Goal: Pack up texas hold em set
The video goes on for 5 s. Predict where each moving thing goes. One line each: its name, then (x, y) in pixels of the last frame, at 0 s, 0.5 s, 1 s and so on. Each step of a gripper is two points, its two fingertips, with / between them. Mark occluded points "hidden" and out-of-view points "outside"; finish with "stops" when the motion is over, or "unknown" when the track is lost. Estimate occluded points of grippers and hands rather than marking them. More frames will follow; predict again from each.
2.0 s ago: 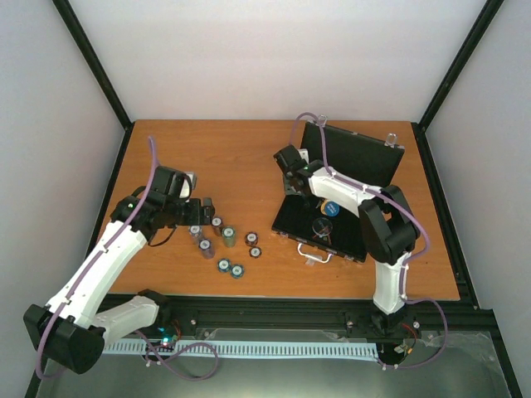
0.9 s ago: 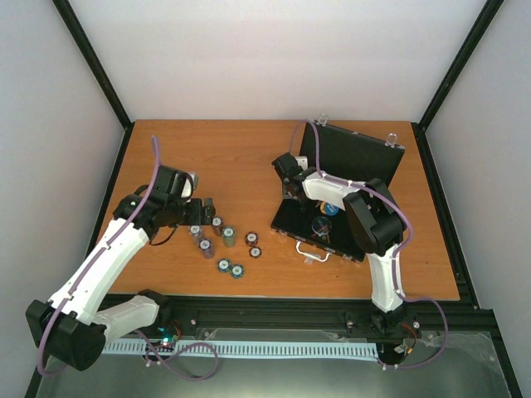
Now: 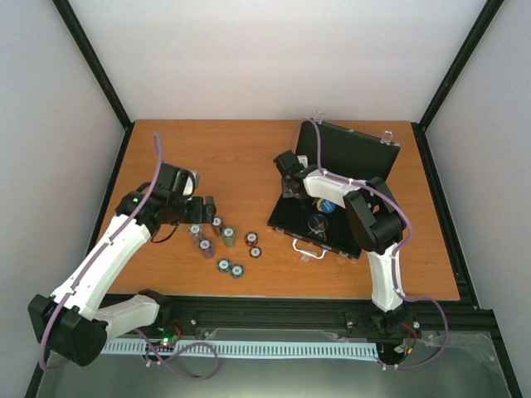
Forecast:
robot's left gripper: (187, 211)/(216, 211) (187, 208)/(217, 208) (185, 203)/(215, 202) (181, 195)/(212, 192) (179, 198)/(210, 195) stops
robot's right gripper: (290, 188)/(308, 188) (284, 186)/(303, 184) (282, 185)/(302, 182) (264, 246)/(285, 234) (246, 261)/(265, 249) (246, 259)/(263, 250) (246, 257)/(262, 248) (248, 255)/(262, 247) (251, 253)/(260, 248) (253, 253)/(265, 246) (248, 257)/(264, 247)

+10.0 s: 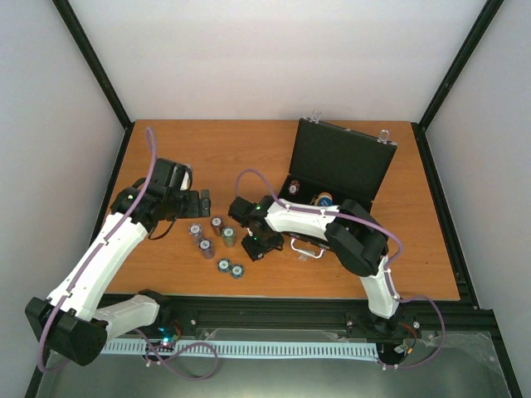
robot's right gripper: (253, 257)/(269, 248) (249, 261)/(265, 250) (251, 261)/(266, 252) (252, 260)/(266, 250) (253, 257)/(263, 251) (254, 256)/(263, 250) (255, 251)/(264, 245) (248, 252)/(273, 235) (240, 247)/(263, 229) (243, 243)/(262, 226) (244, 248)/(261, 231)

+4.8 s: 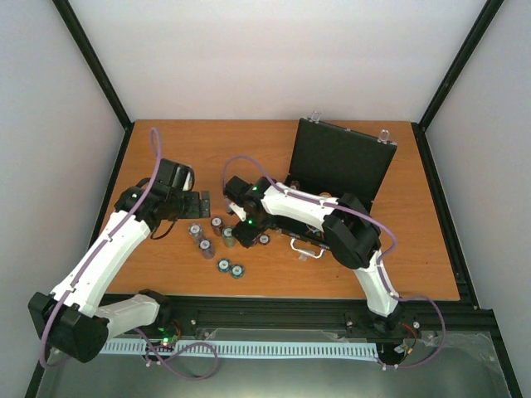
robot's right gripper: (243, 245)/(260, 229) (245, 248)/(261, 232) (246, 245)/(258, 234) (247, 245)/(256, 237) (248, 242)/(257, 234) (246, 235)/(255, 227) (252, 218)/(261, 210) (278, 198)/(287, 192) (284, 201)/(293, 195) stops

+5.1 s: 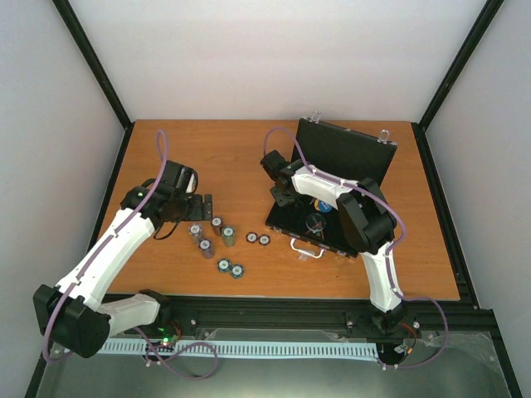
robot's right gripper: (284, 198)/(294, 192) (284, 199)/(294, 193) (284, 199)/(294, 193) (284, 200)/(298, 192) (281, 198)/(300, 188) (283, 195)/(295, 193) (283, 197)/(296, 198) (293, 196)/(305, 196) (294, 198)/(306, 196) (289, 200)/(301, 198) (286, 200)/(301, 204)

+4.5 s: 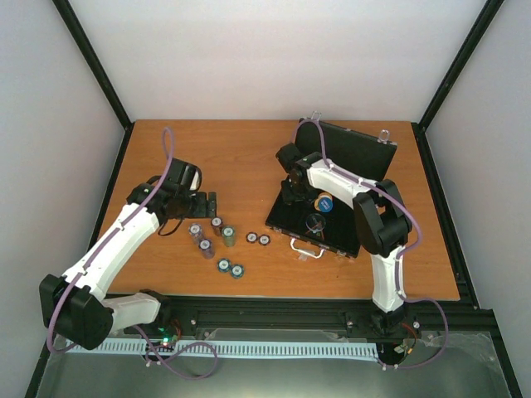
robot's right gripper: (289, 200)/(301, 198) (286, 200)/(301, 204) (286, 196)/(299, 202) (286, 194)/(298, 201) (284, 195)/(295, 201) (285, 197)/(296, 203) (285, 197)/(296, 203) (287, 197)/(294, 201) (287, 195)/(291, 197) stops

